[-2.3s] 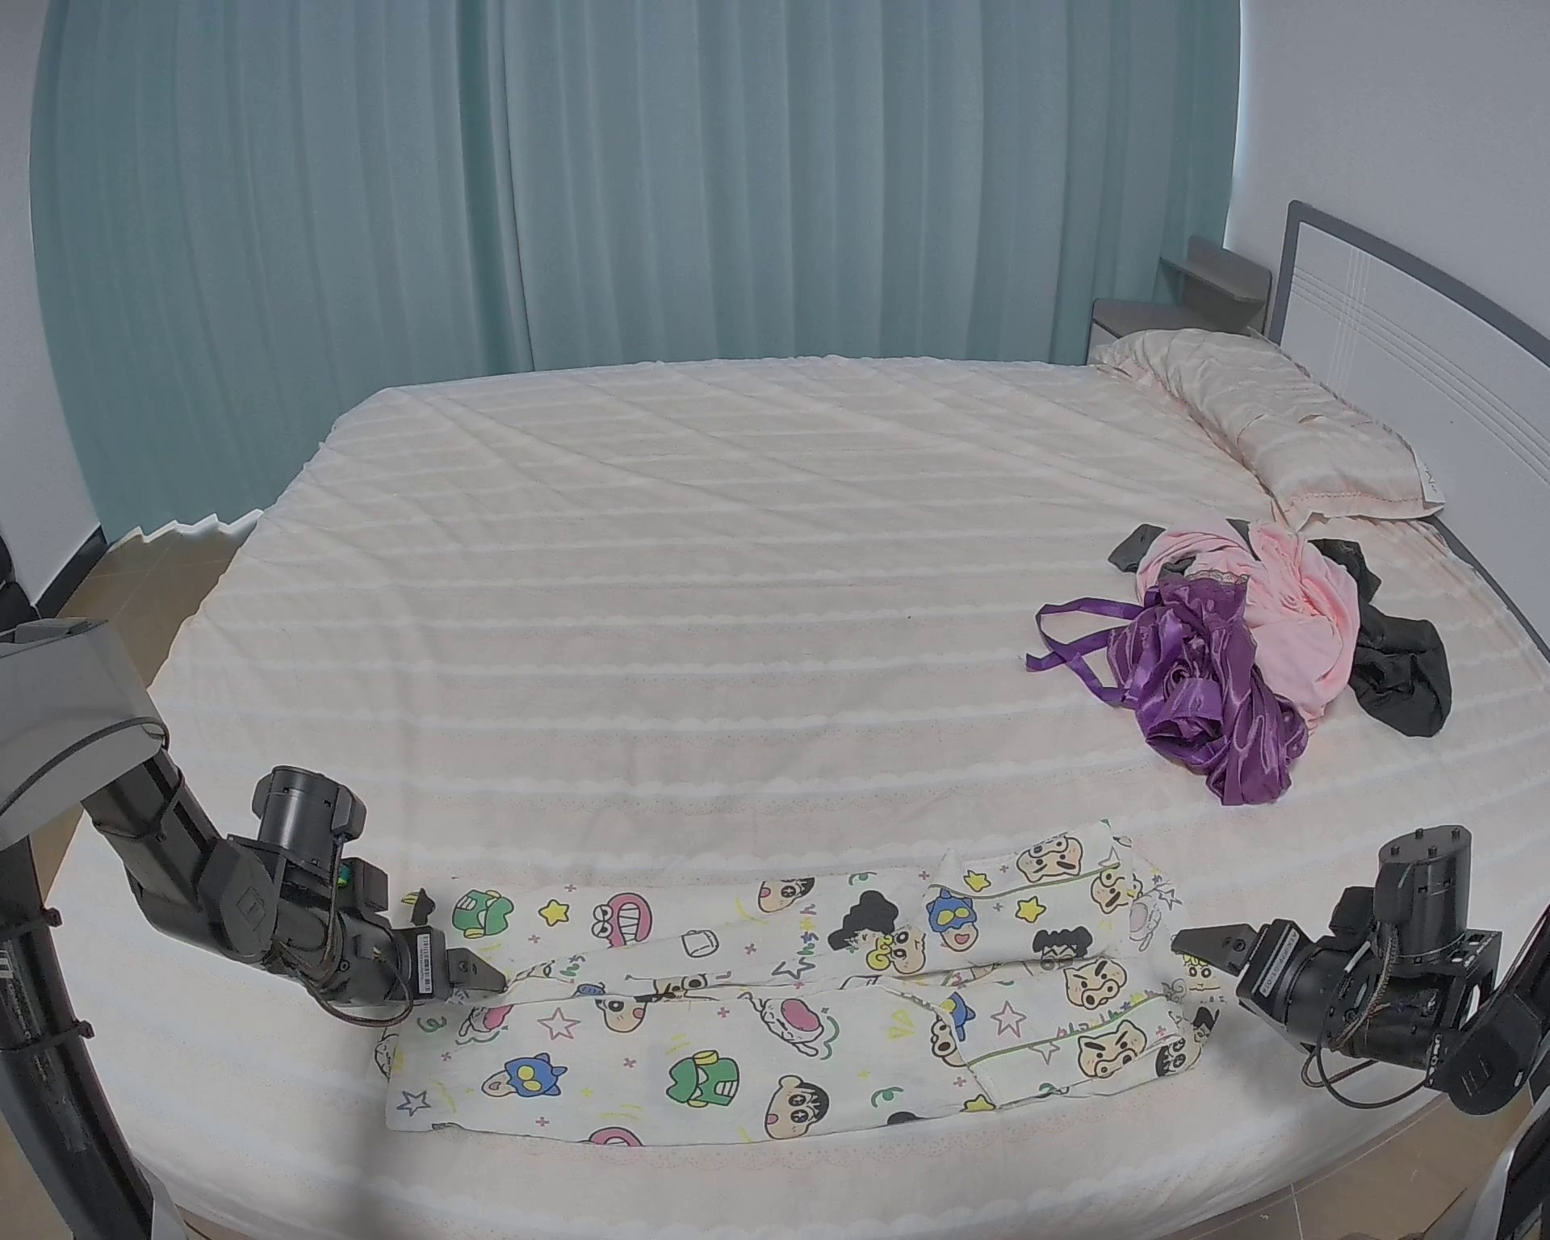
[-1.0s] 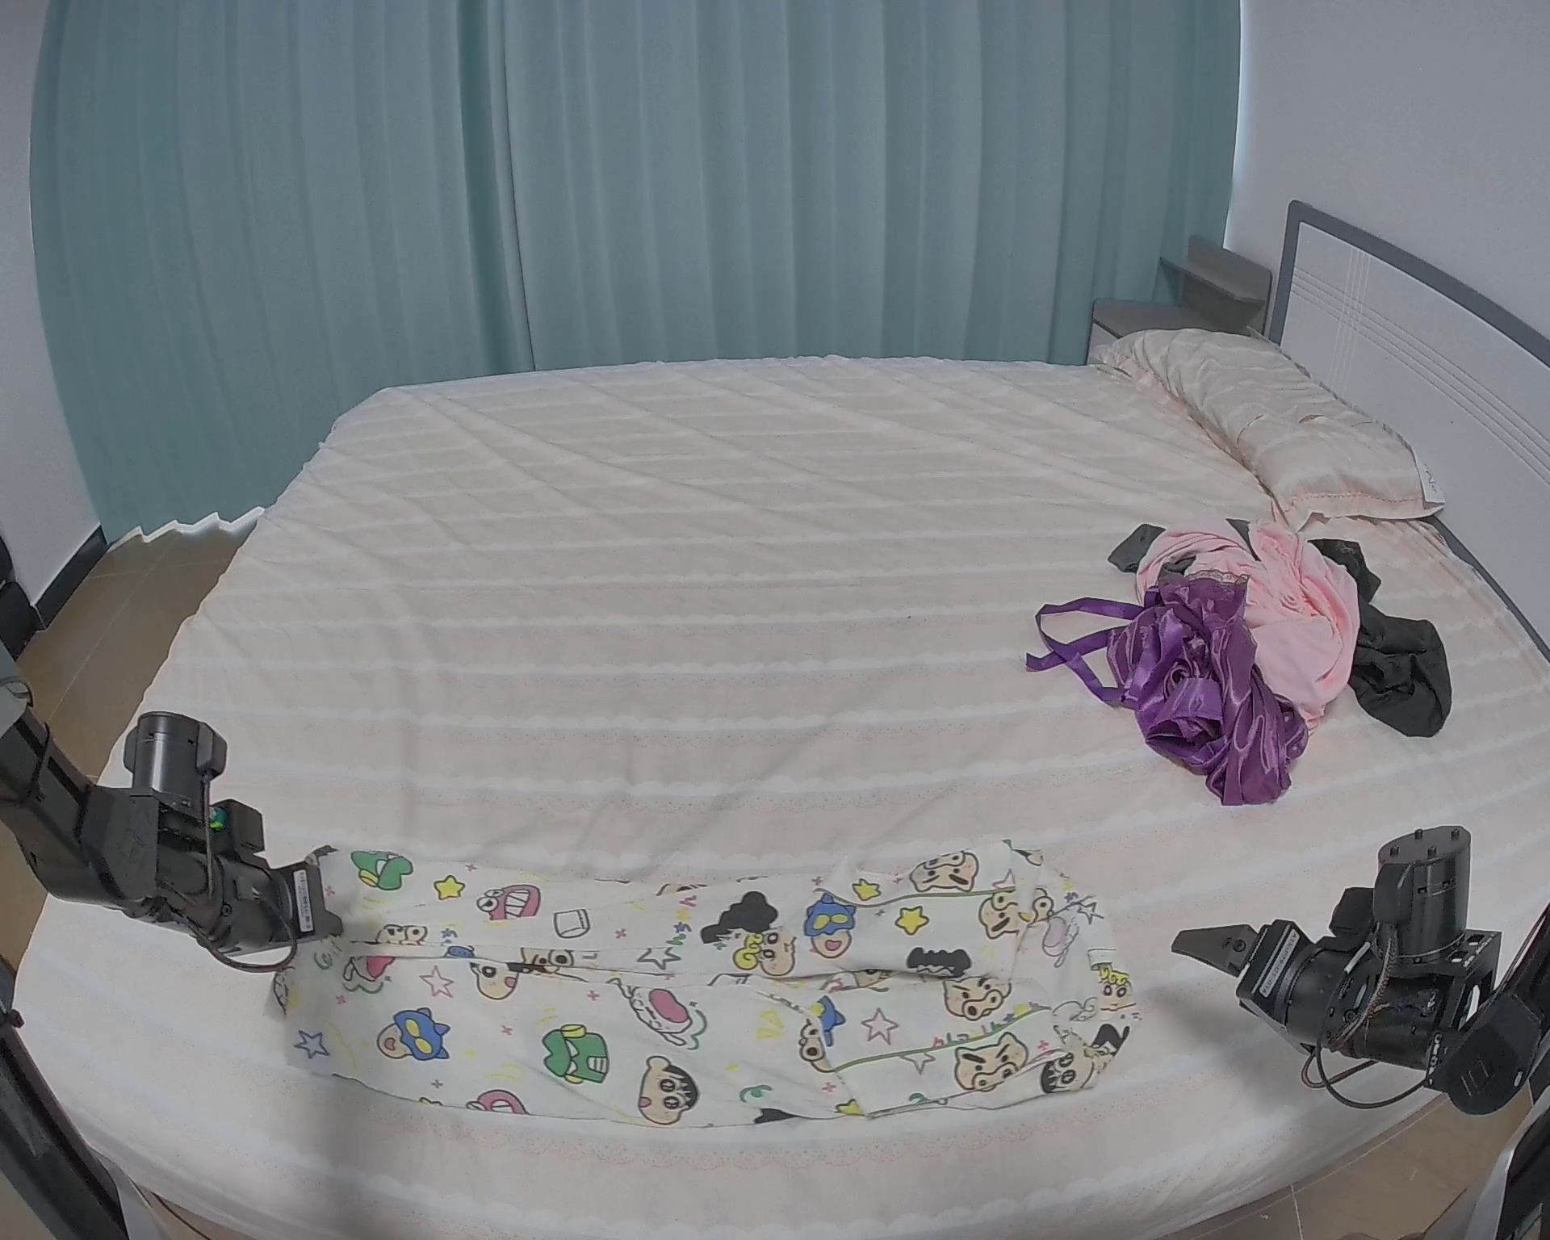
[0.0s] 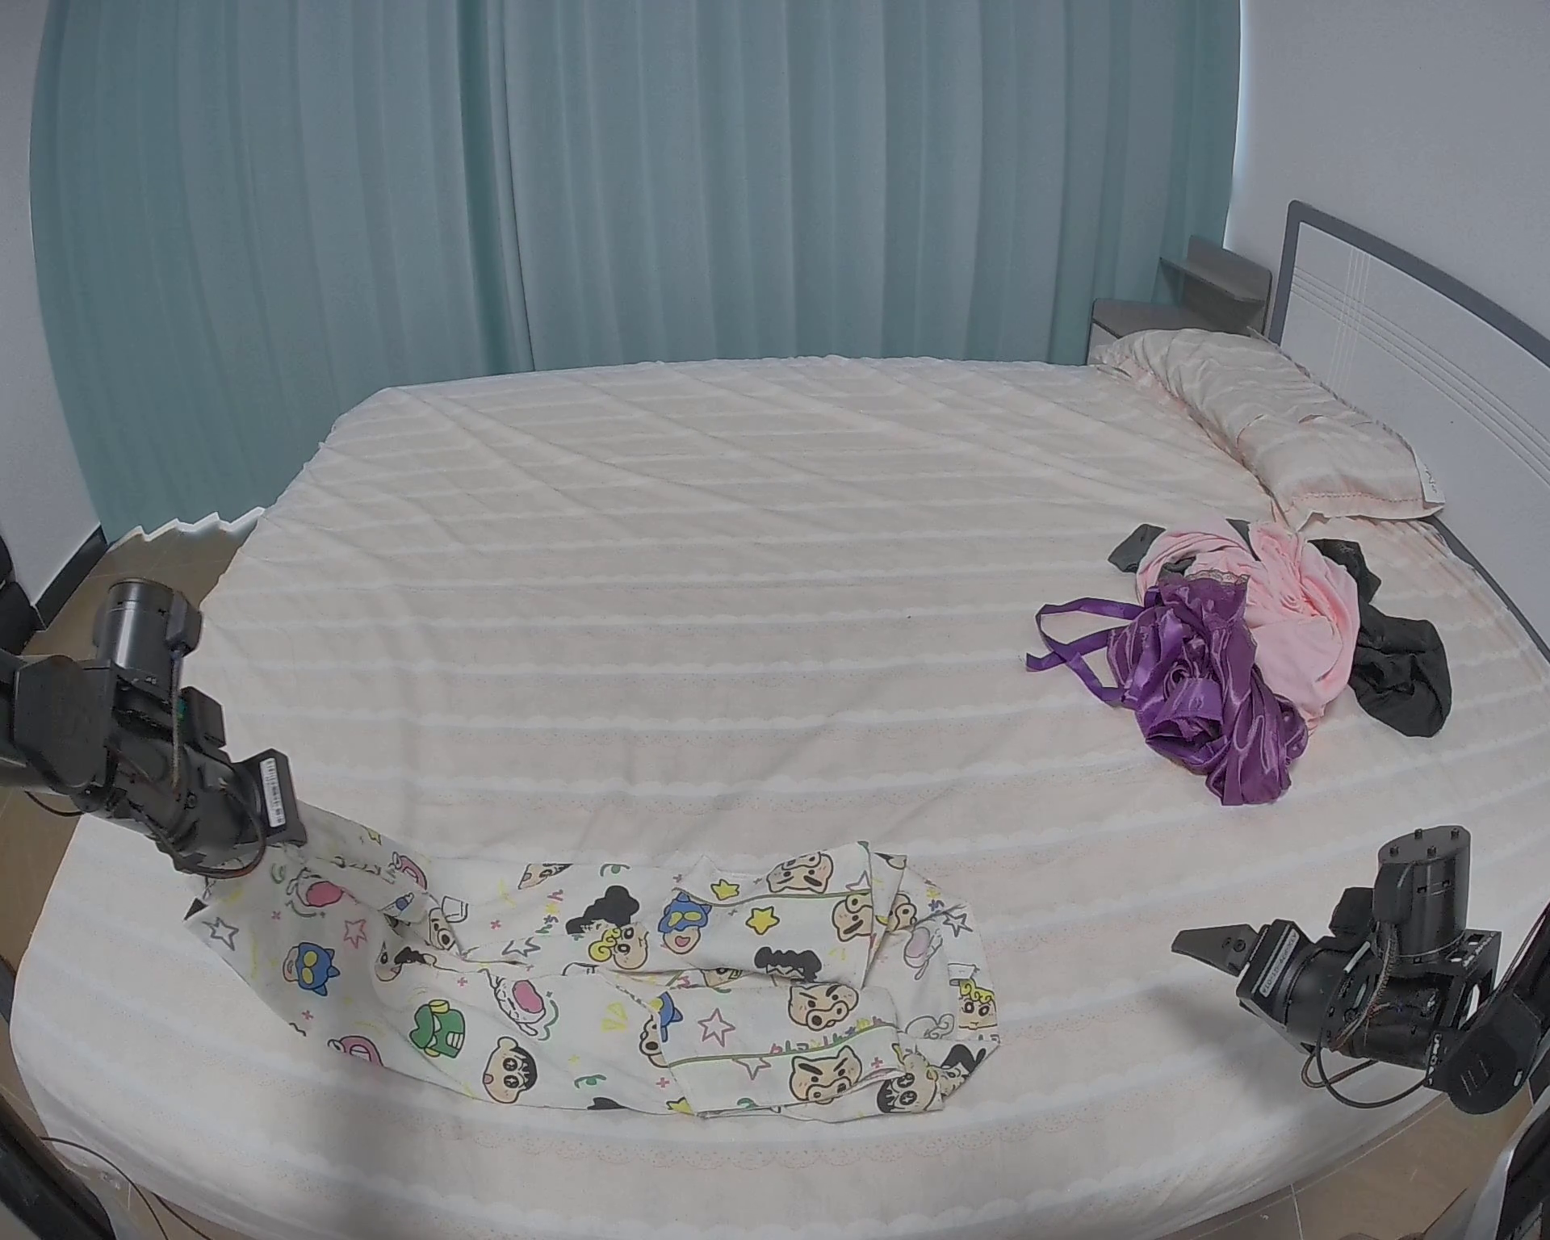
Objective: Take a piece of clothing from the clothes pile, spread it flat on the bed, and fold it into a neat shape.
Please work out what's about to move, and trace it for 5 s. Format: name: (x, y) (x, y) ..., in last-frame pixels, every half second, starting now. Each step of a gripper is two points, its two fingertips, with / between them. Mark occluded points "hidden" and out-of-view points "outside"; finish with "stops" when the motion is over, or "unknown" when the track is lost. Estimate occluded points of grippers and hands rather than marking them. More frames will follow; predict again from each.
white cartoon-print garment: (605, 976) (665, 978) (725, 980) (764, 982) (773, 986) (780, 984) (805, 963) (830, 942) (854, 926) (872, 931) (890, 937)
robot's left gripper: (293, 841)/(301, 838) (538, 872)/(549, 870) (763, 888)/(775, 886) (863, 871)/(889, 865) (791, 924)/(945, 879) (628, 979)/(770, 927) (527, 1038)/(635, 967) (502, 1036)/(591, 957) (494, 1050)/(572, 966) (491, 1040)/(565, 955) (491, 1041)/(563, 957)
robot's right gripper: (1181, 940)/(1245, 997) (1178, 942)/(1243, 998) (1172, 945)/(1238, 1000) (1170, 945)/(1237, 999) (1169, 947)/(1236, 1001) (1168, 954)/(1235, 1008) (1159, 972)/(1228, 1022) (1159, 954)/(1226, 1006) (1127, 943)/(1197, 988) (980, 943)/(1096, 969) (868, 980)/(1006, 966)

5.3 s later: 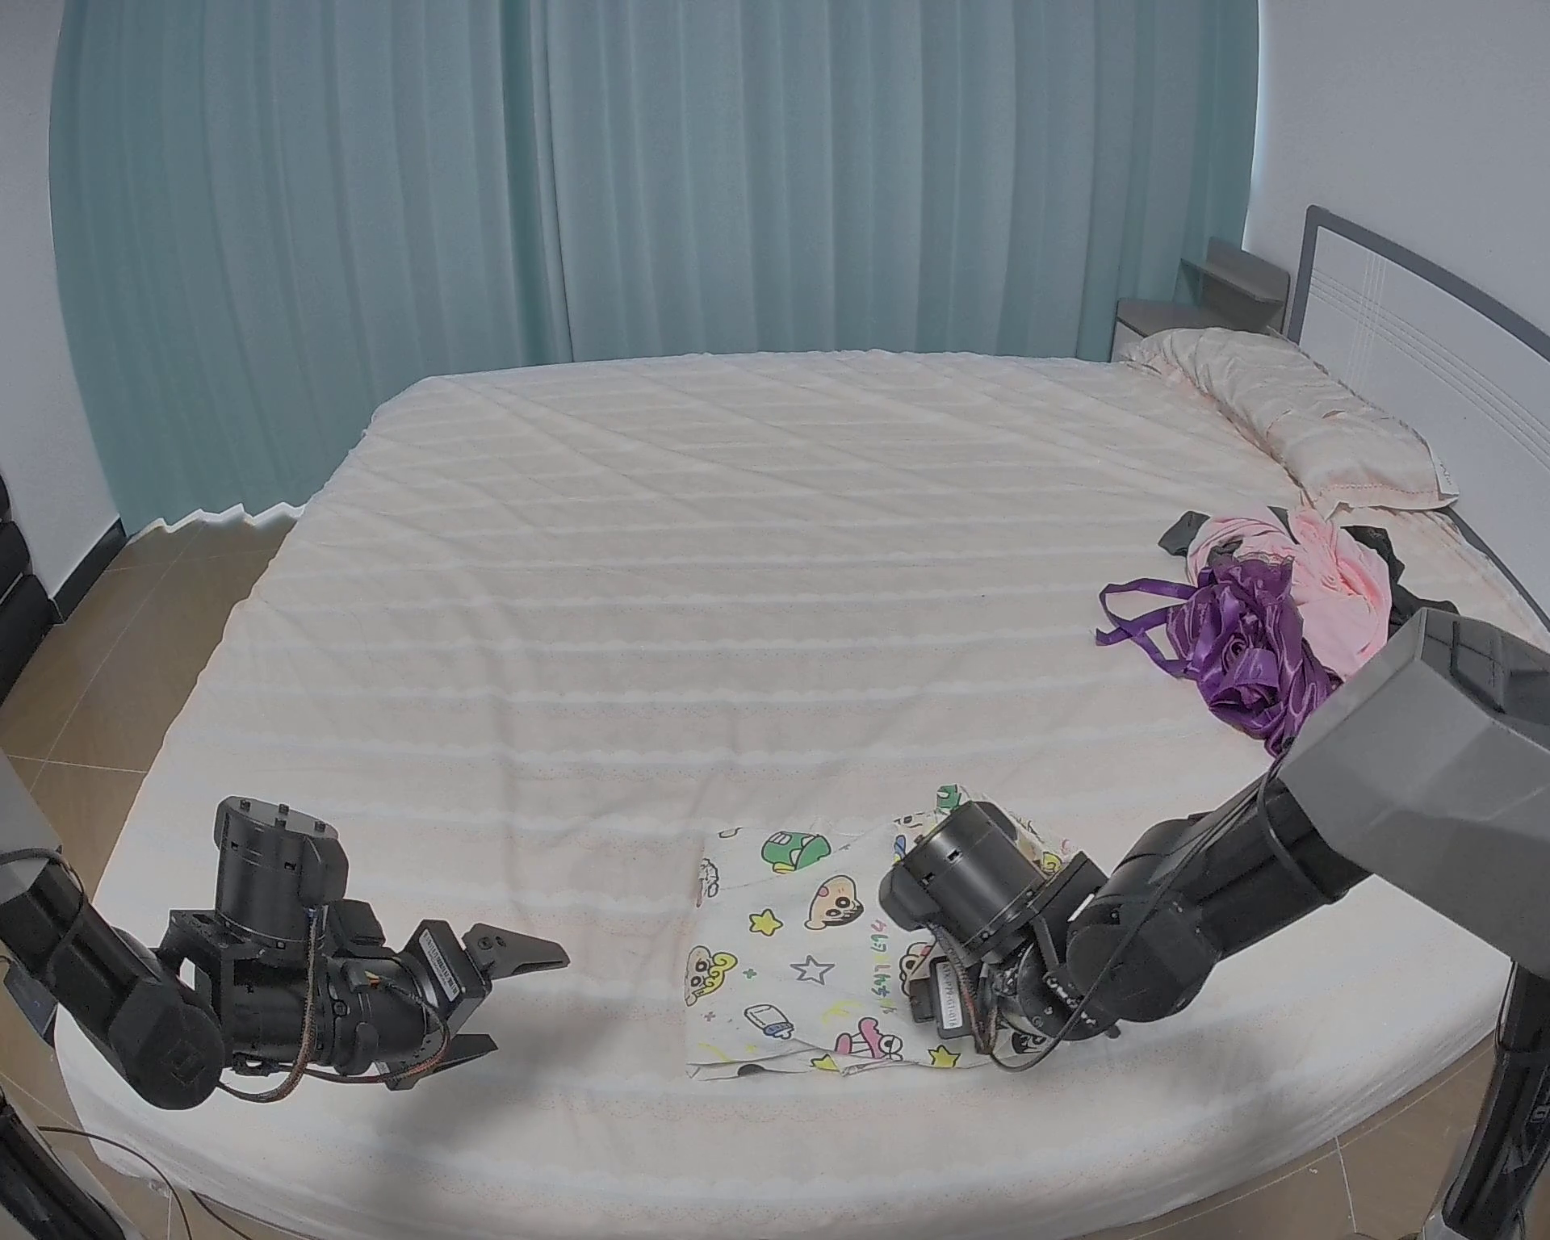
robot's right gripper: (928, 991)/(1060, 967) (1063, 984)/(1190, 966) (1122, 918)/(1242, 922) (1015, 809)/(1126, 844) (896, 817)/(1003, 868) (878, 809)/(978, 864) (936, 755)/(1019, 817) (1006, 776)/(1094, 835) (1040, 910)/(1143, 942) (1008, 964)/(1117, 973) (1007, 979)/(1117, 977)

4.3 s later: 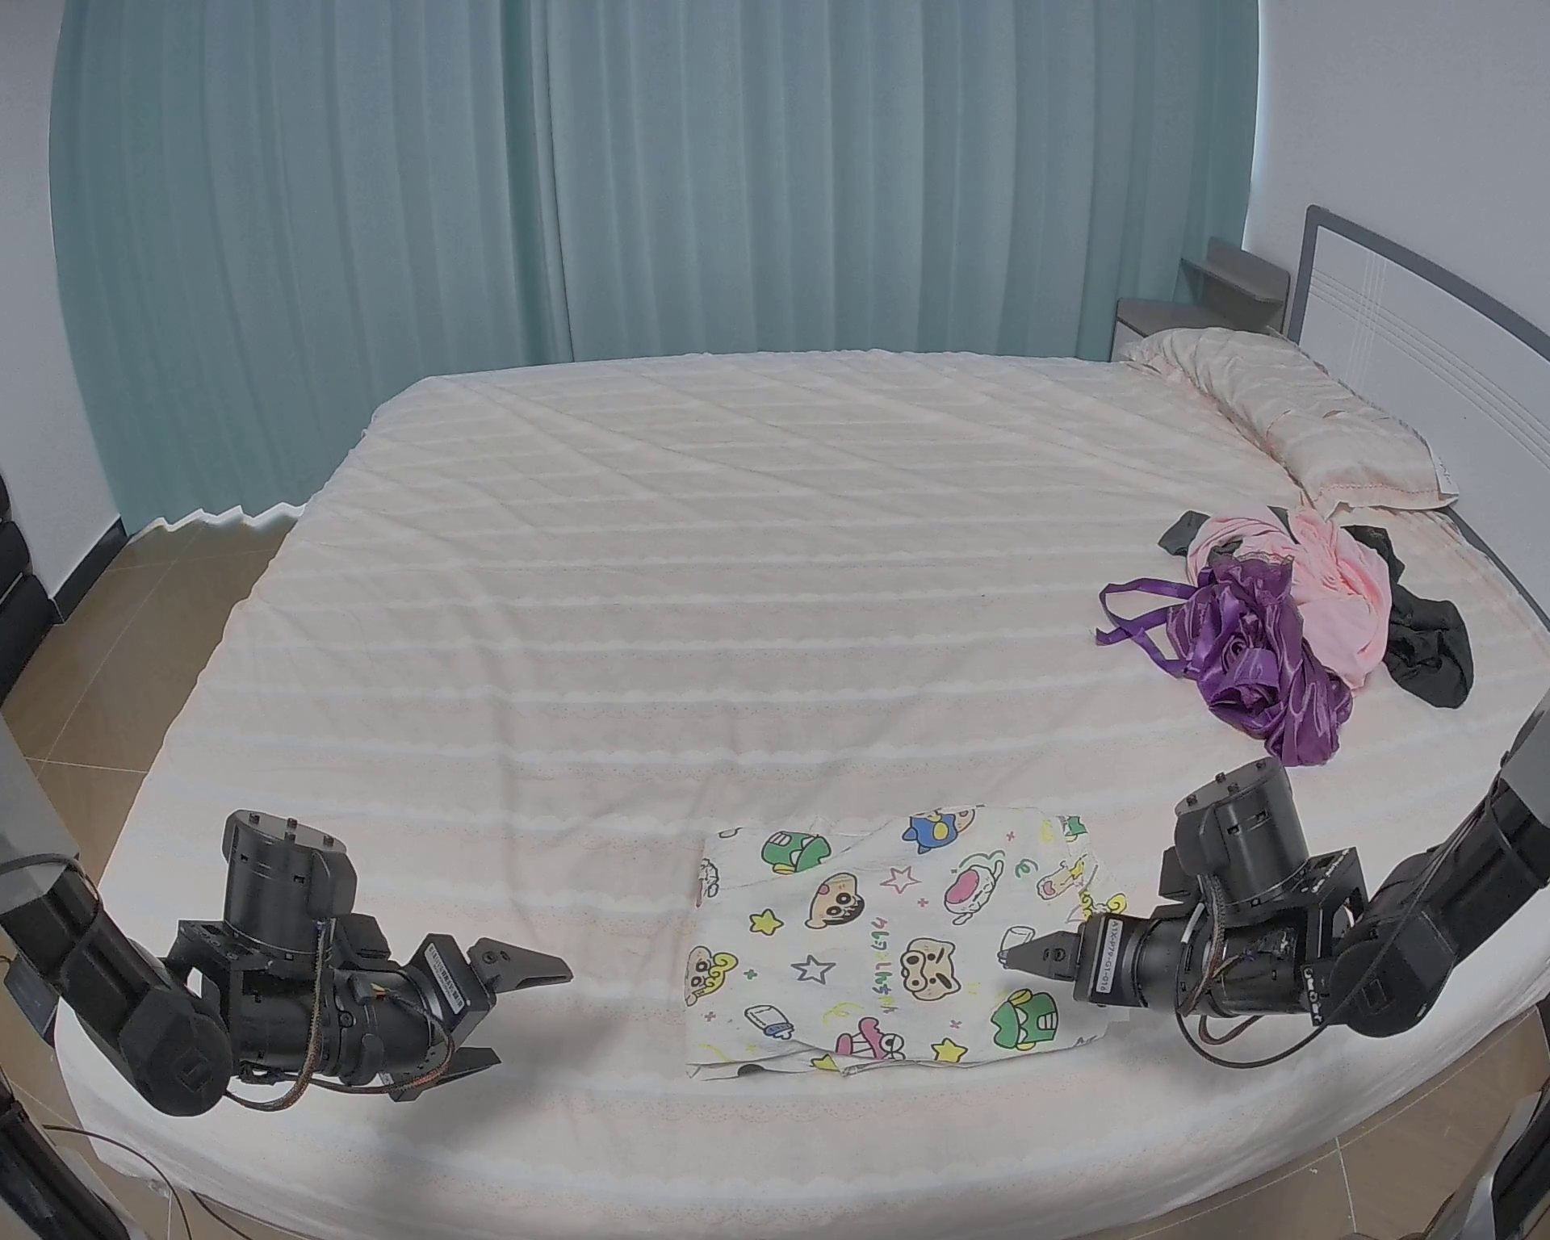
robot's right gripper: (1015, 953)/(1123, 970) (1006, 974)/(1116, 976) (1006, 980)/(1116, 976) (1021, 984)/(1080, 979) (1086, 993)/(1092, 992) (1104, 1010)/(1120, 1008) (1051, 882)/(1154, 892) (988, 793)/(1080, 831) (989, 803)/(1067, 838) (1042, 805)/(1046, 808) (1049, 795)/(1061, 802)

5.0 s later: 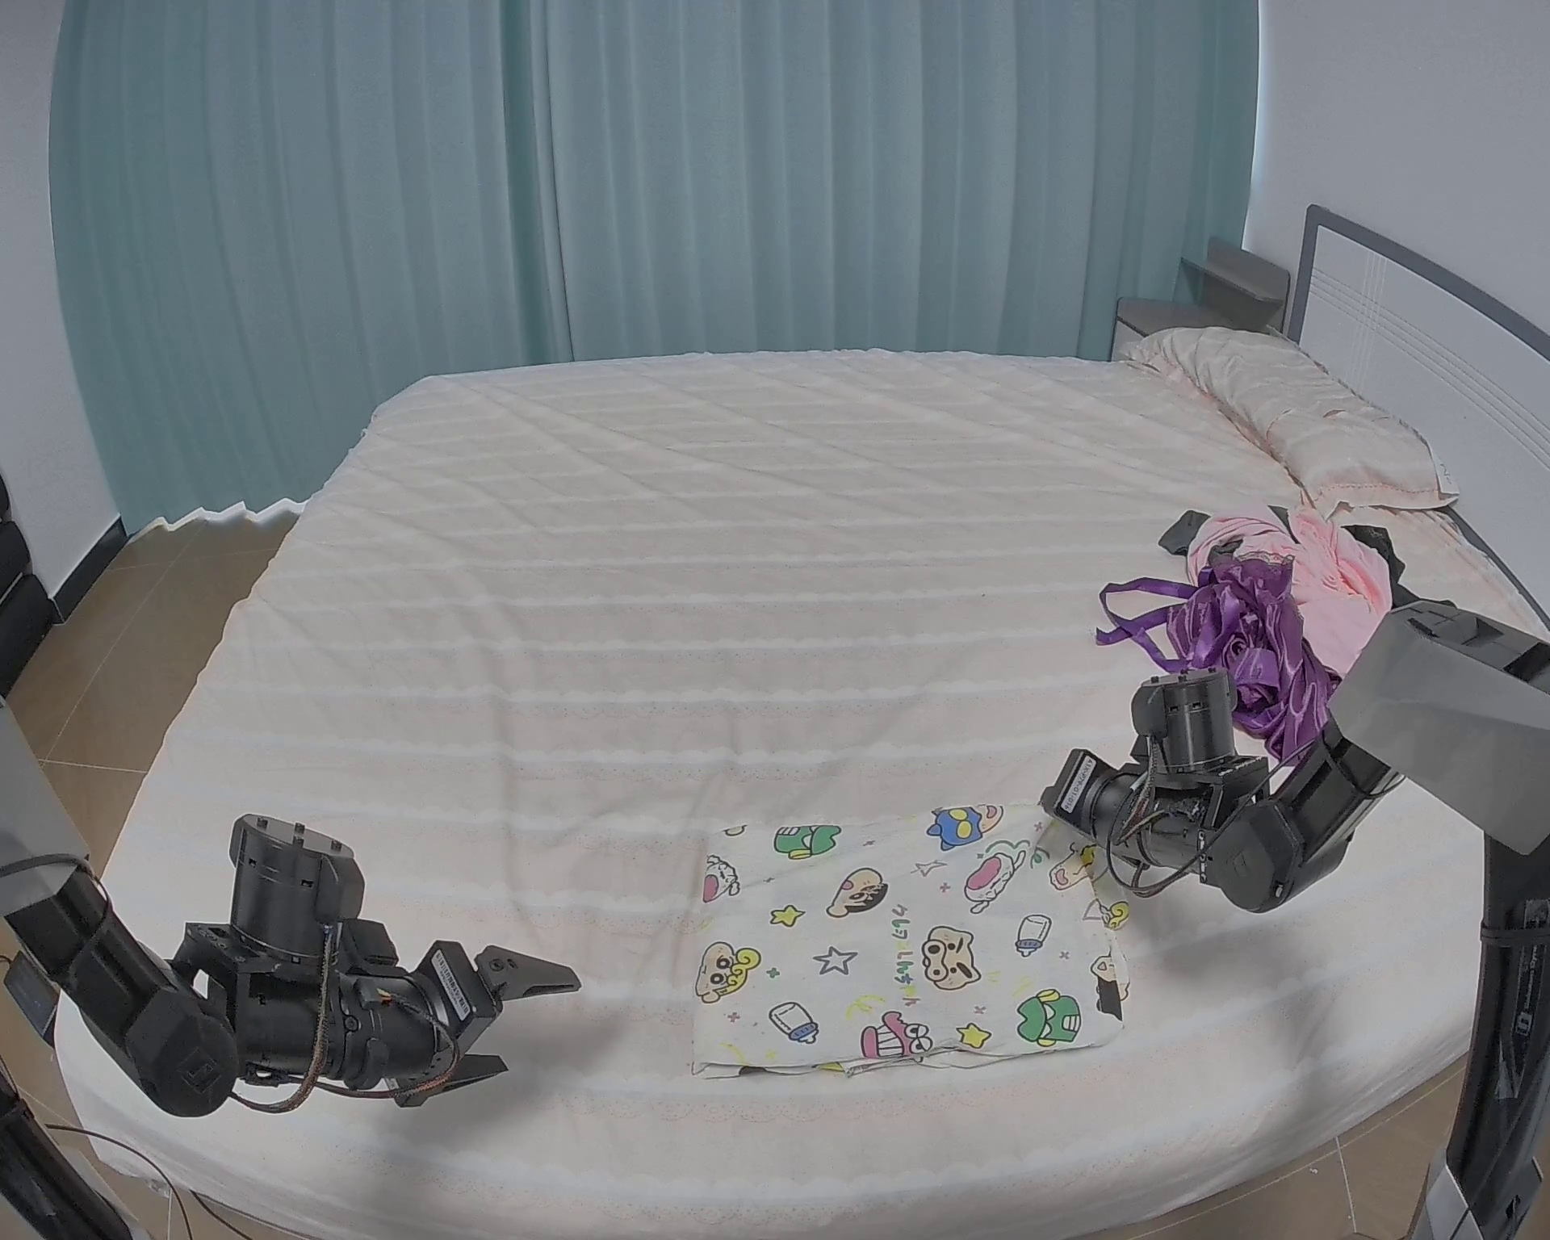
white cartoon-print garment: (911, 937) (908, 937) (908, 937) (908, 937) (906, 939) (904, 947) (920, 949) (930, 952) (932, 954) (929, 968) (928, 981)
robot's left gripper: (501, 1063)/(574, 982) (544, 959)/(623, 881) (641, 958)/(741, 916) (701, 957)/(803, 921) (764, 943)/(772, 940) (752, 944)/(760, 940) (762, 946)/(770, 943) (764, 946)/(772, 942) (764, 947)/(772, 943) (745, 958)/(771, 944) (668, 967)/(770, 914)
robot's right gripper: (1049, 795)/(1061, 802) (1058, 822)/(1141, 856) (1035, 888)/(1112, 910) (1001, 910)/(1076, 928) (1016, 918)/(1023, 921) (1020, 925)/(1027, 929) (1041, 902)/(1047, 906) (1055, 901)/(1061, 906) (1058, 900)/(1064, 904) (1059, 904)/(1069, 911) (1076, 894)/(1142, 921)

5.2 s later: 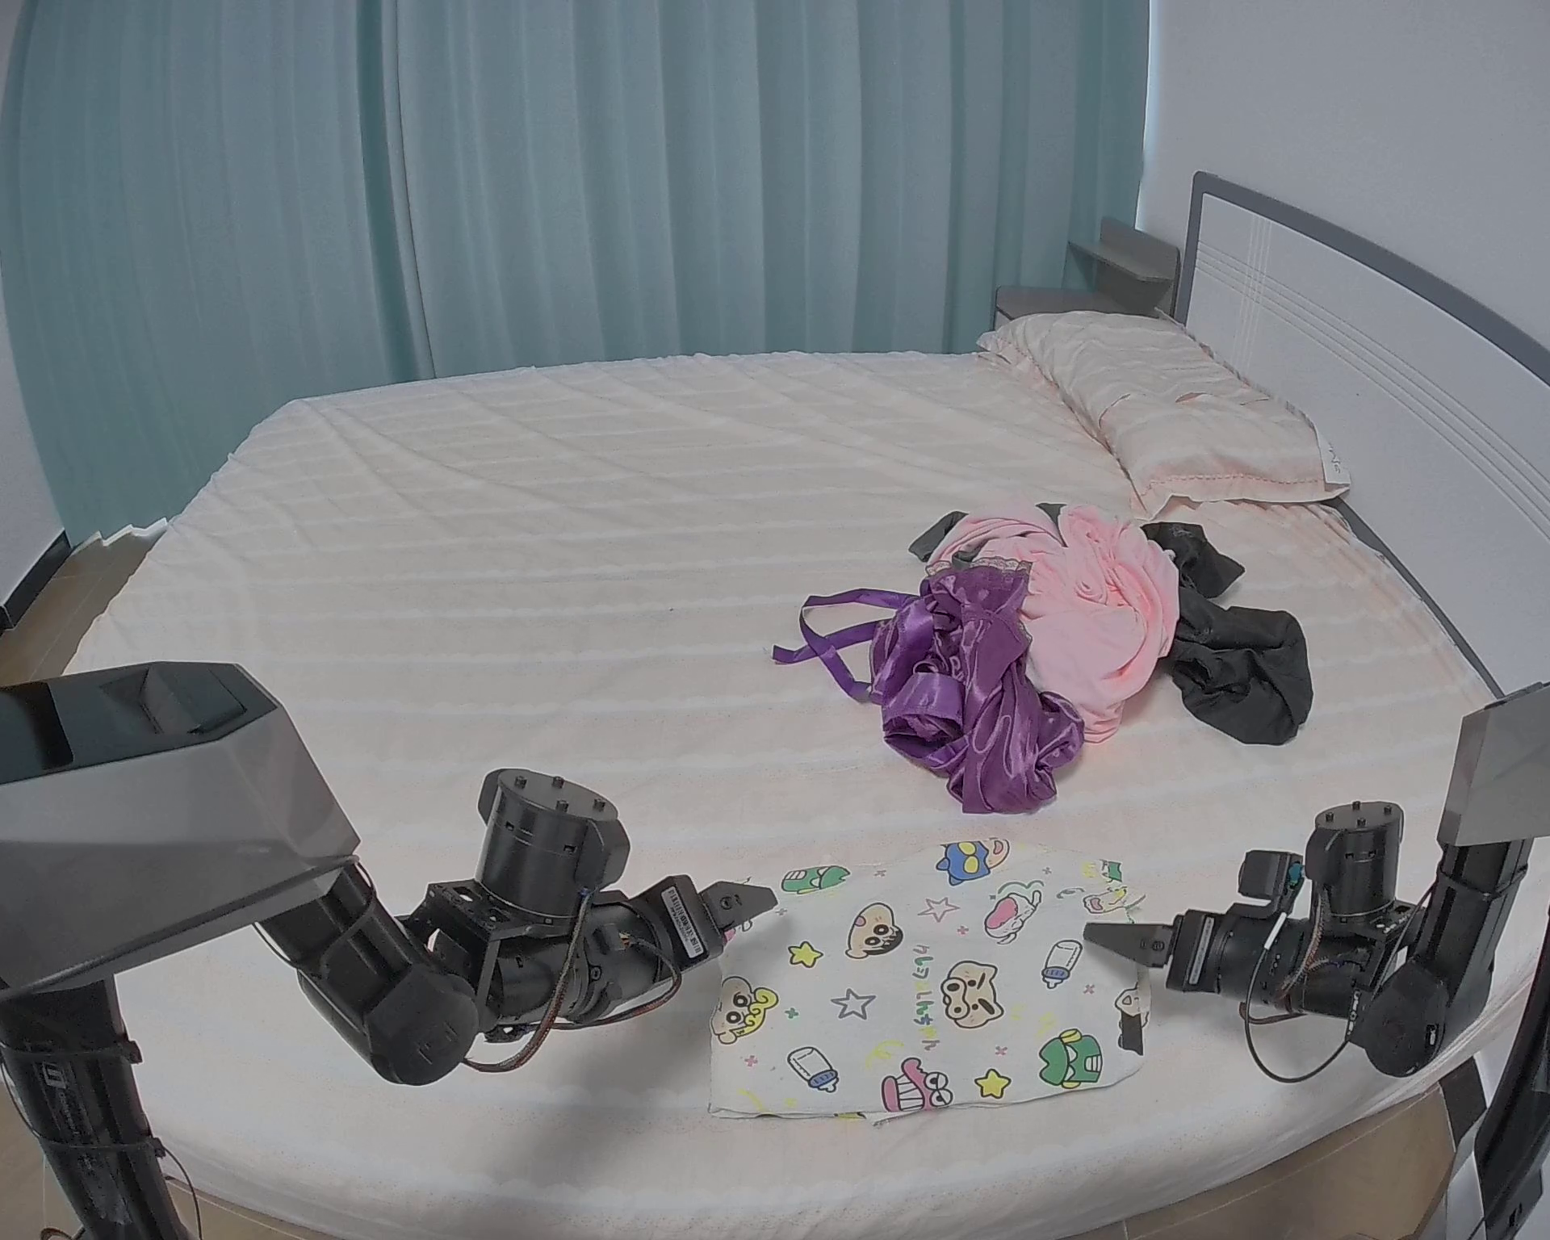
robot's left gripper: (665, 955)/(766, 900) (664, 951)/(765, 896) (665, 951)/(765, 896) (665, 946)/(766, 891) (732, 918)/(826, 841) (763, 984)/(866, 926) (756, 998)/(862, 943) stops
robot's right gripper: (1091, 924)/(1162, 935) (1085, 1036)/(1158, 1016) (1122, 1056)/(1126, 1055) (1139, 1067)/(1143, 1065) (1114, 1064)/(1194, 1026) (1115, 1045)/(1196, 1007) (1104, 913)/(1180, 906) (1054, 819)/(1119, 859) (1066, 846)/(1076, 852) (1086, 834)/(1090, 837) (1086, 816)/(1119, 839)

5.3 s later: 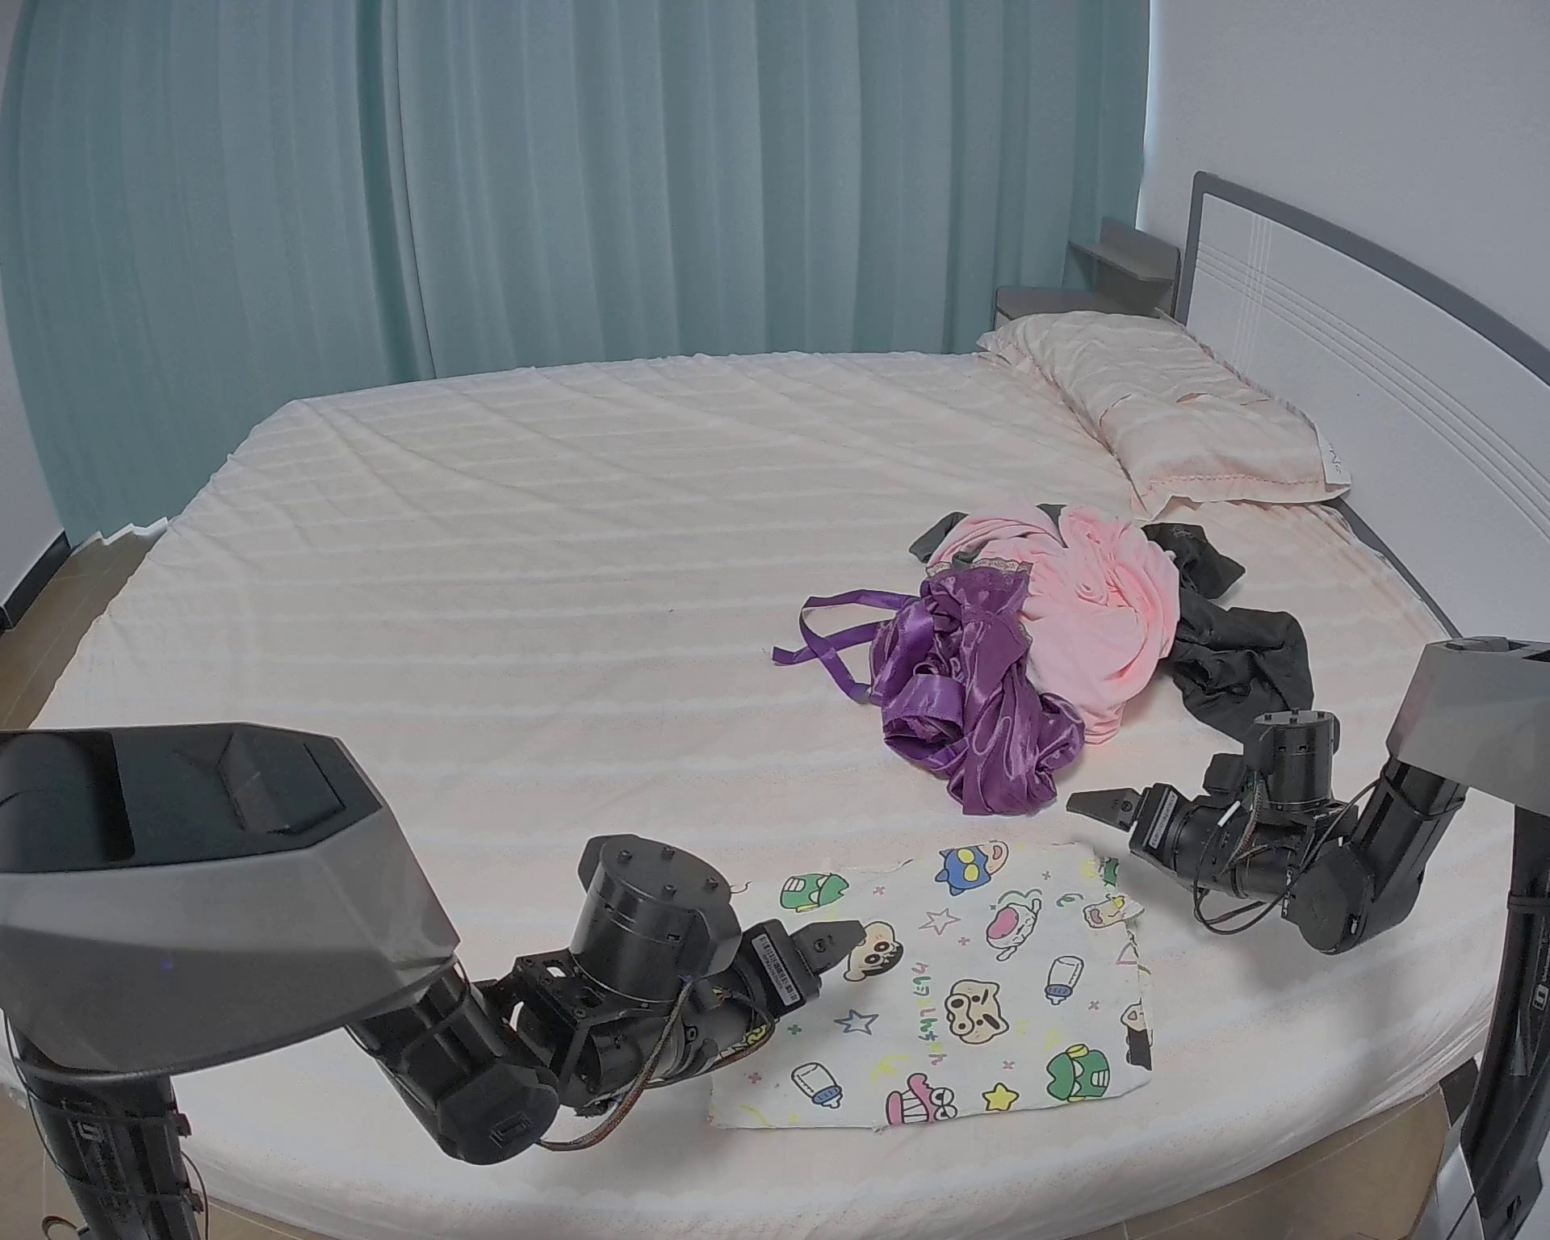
robot's left gripper: (748, 989)/(854, 931) (623, 841)/(722, 772) (377, 795)/(472, 720) (111, 821)/(203, 763) outside/(63, 890) outside outside/(15, 978) (10, 1006)/(113, 1037) (45, 1011)/(150, 1063) (27, 1008)/(133, 1050) (53, 1013)/(160, 1071)
robot's right gripper: (1074, 801)/(1135, 846) (1135, 770)/(1197, 817) (1272, 778)/(1331, 803) (1406, 875)/(1458, 862) (1418, 1056)/(1485, 995) (1439, 1049)/(1519, 995) (1410, 1094)/(1501, 991) (1403, 1123)/(1490, 1010) (1430, 1080)/(1515, 993) (1431, 1081)/(1511, 996) (1420, 1097)/(1500, 1004)

